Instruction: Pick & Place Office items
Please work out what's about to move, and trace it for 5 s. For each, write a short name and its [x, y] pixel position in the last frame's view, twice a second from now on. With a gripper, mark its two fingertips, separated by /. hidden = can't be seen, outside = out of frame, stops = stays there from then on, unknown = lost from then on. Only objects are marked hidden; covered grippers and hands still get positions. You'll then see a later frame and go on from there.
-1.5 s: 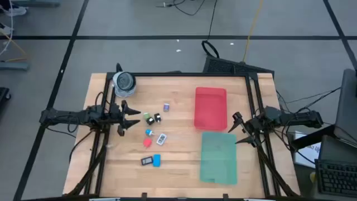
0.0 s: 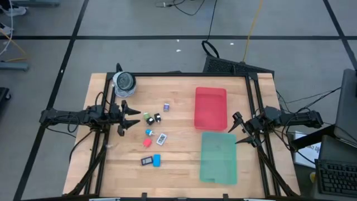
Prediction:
robot's left gripper: [141, 113]/[140, 121] [141, 113]/[140, 121] [141, 113]/[140, 121] [141, 113]/[140, 121] [141, 113]/[140, 121] [141, 113]/[140, 121] [140, 111]/[139, 119] [140, 107]/[140, 112] [143, 109]/[146, 114] [143, 117]/[148, 120] [142, 114]/[148, 116]

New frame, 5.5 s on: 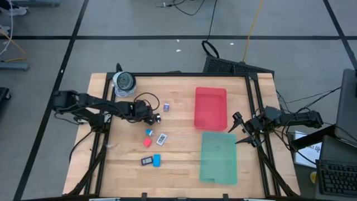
green plug charger: hidden hidden hidden hidden hidden hidden hidden hidden [168, 128] [169, 124] [170, 119]
robot's left gripper: [142, 116]/[148, 117] [143, 113]/[147, 114] [142, 112]/[147, 113] [142, 113]/[147, 115] [142, 114]/[147, 116] [143, 114]/[146, 116] [149, 110]/[153, 112] [166, 115]/[168, 119] [172, 124]/[172, 130] [170, 122]/[170, 127] [169, 118]/[169, 123]
robot's right gripper: [235, 143]/[228, 133] [235, 143]/[228, 133] [235, 143]/[228, 133] [235, 143]/[228, 133] [235, 143]/[228, 133] [235, 143]/[228, 133] [235, 143]/[228, 133] [235, 143]/[228, 133] [234, 142]/[228, 132] [234, 137]/[227, 127] [227, 119]/[225, 111]

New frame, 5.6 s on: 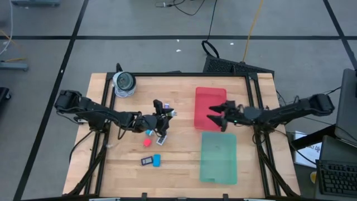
green plug charger: [172, 113] [172, 112] [171, 112] [171, 112] [171, 112] [177, 113] [193, 113] [211, 107] [213, 108] [211, 111] [211, 111]
robot's left gripper: [174, 109]/[174, 114] [174, 108]/[175, 112] [173, 107]/[174, 111] [173, 107]/[173, 111] [172, 108]/[173, 112] [171, 114]/[173, 119] [163, 117]/[164, 122] [151, 105]/[153, 109] [151, 105]/[153, 109] [152, 105]/[153, 109] [154, 108]/[155, 112]
robot's right gripper: [206, 116]/[208, 108] [183, 114]/[186, 105] [173, 113]/[176, 107] [166, 115]/[169, 109] [167, 116]/[167, 113] [171, 117]/[171, 114] [190, 117]/[191, 113] [207, 107]/[209, 104] [211, 104]/[214, 101] [207, 107]/[211, 100] [210, 127]/[207, 119]

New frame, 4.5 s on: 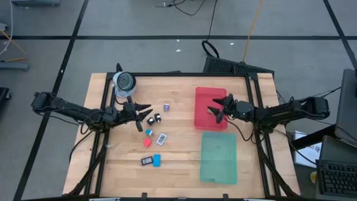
robot's left gripper: [152, 105]/[153, 109] [154, 108]/[155, 112] [161, 108]/[167, 114] [166, 106]/[174, 111] [160, 106]/[169, 110] [166, 103]/[171, 110] [167, 104]/[171, 112] [166, 105]/[170, 113] [166, 108]/[169, 114] [166, 108]/[168, 112] [172, 108]/[173, 113]
robot's right gripper: [207, 107]/[211, 100] [210, 127]/[207, 119] stops

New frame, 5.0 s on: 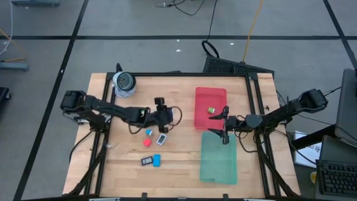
purple plug charger: [171, 111] [177, 119] [179, 120] [178, 120] [178, 120] [179, 120] [180, 120] [183, 119] [196, 118] [206, 117] [210, 114]
robot's left gripper: [172, 108]/[173, 113] [181, 116]/[181, 121] [180, 115]/[180, 120] [179, 116]/[179, 121] [178, 116]/[178, 120] [178, 115]/[178, 120] [178, 115]/[179, 121] [170, 113]/[174, 124] [163, 115]/[164, 128] [148, 109]/[148, 122] [141, 105]/[143, 116]
robot's right gripper: [208, 128]/[208, 119] [204, 125]/[206, 117] [187, 126]/[188, 118] [180, 127]/[179, 118] [175, 122]/[176, 114] [175, 121]/[177, 115] [175, 122]/[176, 118] [183, 122]/[183, 118] [196, 122]/[196, 118] [205, 120]/[205, 115] [209, 117]/[210, 112]

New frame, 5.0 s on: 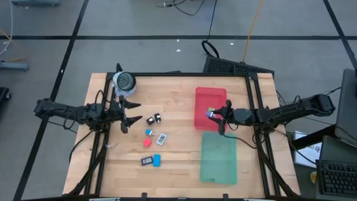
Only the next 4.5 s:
purple plug charger: [210, 114] [211, 116] [211, 118] [211, 120] [210, 125] stops
robot's left gripper: [141, 105]/[143, 116] [142, 105]/[143, 117] [142, 105]/[143, 117] [142, 105]/[143, 116] [142, 105]/[143, 117] [142, 106]/[143, 116] [141, 104]/[143, 113] [147, 113]/[148, 121] [152, 120]/[154, 128] [149, 119]/[153, 127]
robot's right gripper: [209, 117]/[210, 112] [211, 118]/[212, 114] [211, 121]/[212, 117] [211, 122]/[212, 116] [210, 123]/[211, 116] [214, 126]/[214, 119] [216, 129]/[214, 123] [220, 131]/[218, 125] stops

